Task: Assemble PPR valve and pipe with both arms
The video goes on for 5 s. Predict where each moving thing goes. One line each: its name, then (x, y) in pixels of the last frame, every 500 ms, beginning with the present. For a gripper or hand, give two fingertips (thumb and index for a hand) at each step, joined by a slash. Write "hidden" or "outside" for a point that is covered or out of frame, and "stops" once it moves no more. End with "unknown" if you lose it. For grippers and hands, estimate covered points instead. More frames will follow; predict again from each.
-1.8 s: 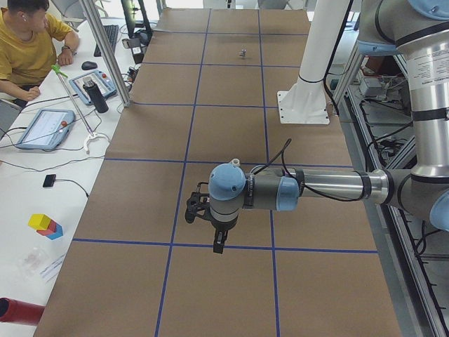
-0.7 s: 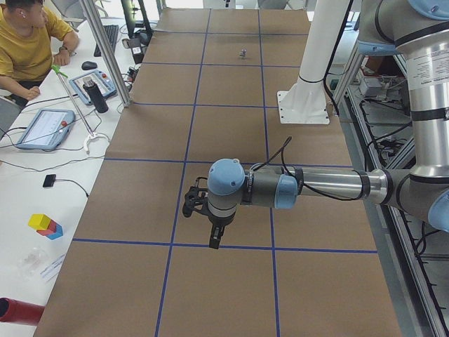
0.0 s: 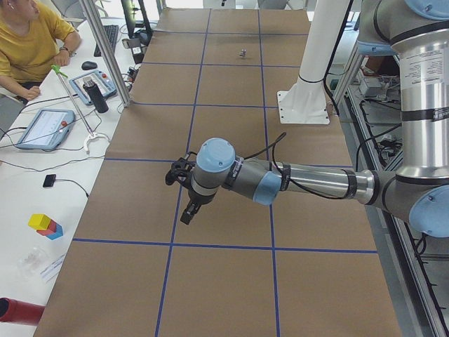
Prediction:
white PPR valve: hidden hidden hidden (235, 167) (235, 167) (235, 167) (235, 167) (235, 166) (230, 149) (226, 132) (222, 115)
hand on the left: (37, 88)/(40, 93) (20, 16)/(24, 14) (15, 12)/(17, 8) (10, 14)/(11, 11) (9, 15)/(9, 12) (8, 16)/(7, 13) (8, 16)/(7, 13) (8, 16)/(7, 13) (9, 16)/(7, 13) (10, 16)/(9, 12) (11, 16)/(11, 11)
robot's left gripper: (182, 209)/(196, 189) (188, 183)/(199, 164) (207, 172)/(214, 153) (222, 164)/(227, 148) (229, 168)/(233, 153) (233, 172)/(237, 157) (234, 174)/(237, 160) (235, 170)/(237, 163) (231, 157)/(233, 150) (224, 127)/(225, 121) (223, 108)/(222, 102)

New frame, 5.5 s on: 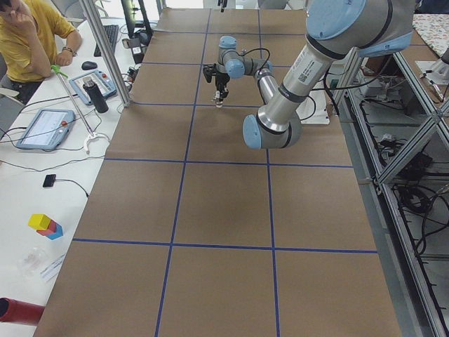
robot's left gripper: (221, 102)/(218, 97) (220, 100)/(218, 95) (220, 101)/(218, 96) (221, 102)/(218, 93) (224, 99)/(223, 88) (221, 109)/(225, 98) (193, 139)/(203, 127) (178, 190)/(191, 171) (189, 241)/(200, 215) (193, 246)/(204, 221) (191, 244)/(202, 219)
robot's right gripper: (222, 14)/(219, 8) (222, 14)/(219, 8) (222, 14)/(219, 8) (222, 14)/(219, 8) (222, 14)/(219, 8) (221, 14)/(219, 9) (222, 15)/(220, 11) (224, 20)/(223, 16) (227, 23)/(226, 18) (232, 34)/(232, 28) (236, 46)/(236, 40)

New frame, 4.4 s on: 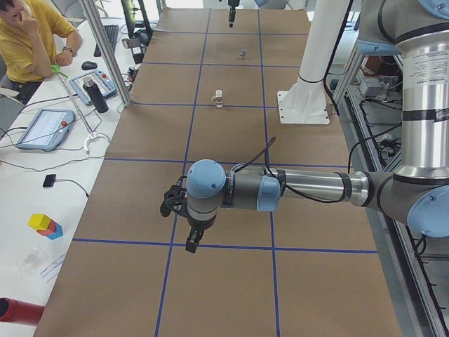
small metal pipe fitting: (243, 53) (243, 53) (243, 53) (243, 53) (243, 53) (242, 54) (240, 55) (237, 56) (231, 60) (223, 66) (214, 72)
hand on the left: (18, 17)/(21, 10) (18, 17)/(21, 10) (17, 18)/(20, 11) (15, 20)/(15, 14) (13, 22)/(10, 17) (11, 23)/(6, 20) (10, 24)/(5, 20) stops
robot's left gripper: (194, 247)/(204, 221) (191, 244)/(202, 219) (190, 243)/(202, 218) (190, 242)/(201, 217) (190, 242)/(201, 217) (190, 242)/(201, 217) (189, 241)/(201, 216) (191, 243)/(202, 217) (200, 250)/(207, 223) (212, 259)/(214, 231) (215, 260)/(216, 233)
robot's right gripper: (231, 30)/(230, 25) (235, 44)/(235, 37) (238, 51)/(238, 44) (241, 55)/(240, 48) (243, 56)/(242, 51) (244, 56)/(243, 51) (243, 55)/(243, 53) (240, 57)/(240, 55) (228, 60)/(228, 58) (220, 62)/(220, 59) (214, 71)/(215, 69)

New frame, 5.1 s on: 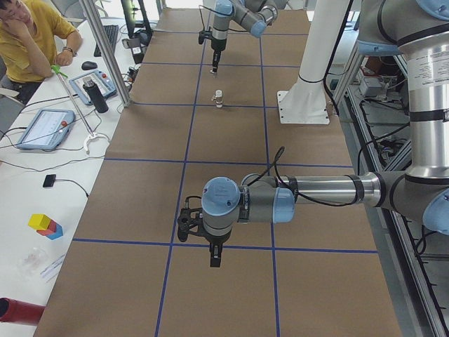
small metal pipe fitting: (213, 72) (215, 78) (216, 84) (217, 87) stops
robot's right gripper: (214, 73)/(215, 71) (216, 86)/(216, 83) (217, 88)/(217, 85) (217, 88)/(218, 85) (218, 88)/(219, 85) (219, 90)/(220, 87) (219, 91)/(220, 86) (217, 91)/(220, 81) (207, 77)/(210, 67) (193, 48)/(194, 40) (200, 28)/(198, 20)

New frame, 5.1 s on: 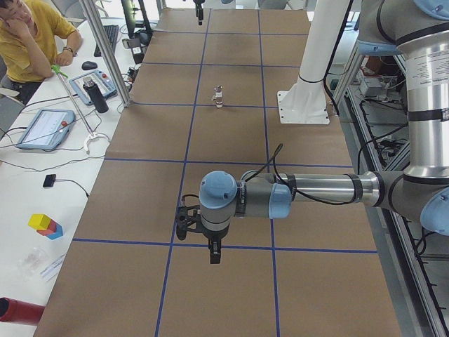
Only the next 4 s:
robot's left gripper: (213, 257)/(213, 230) (204, 245)/(207, 221) (206, 246)/(209, 221) (207, 245)/(210, 220) (208, 245)/(211, 221) (208, 246)/(211, 221) stops
robot's right gripper: (201, 26)/(199, 18) (216, 16)/(213, 9) (227, 13)/(225, 6) (231, 13)/(230, 6) stops

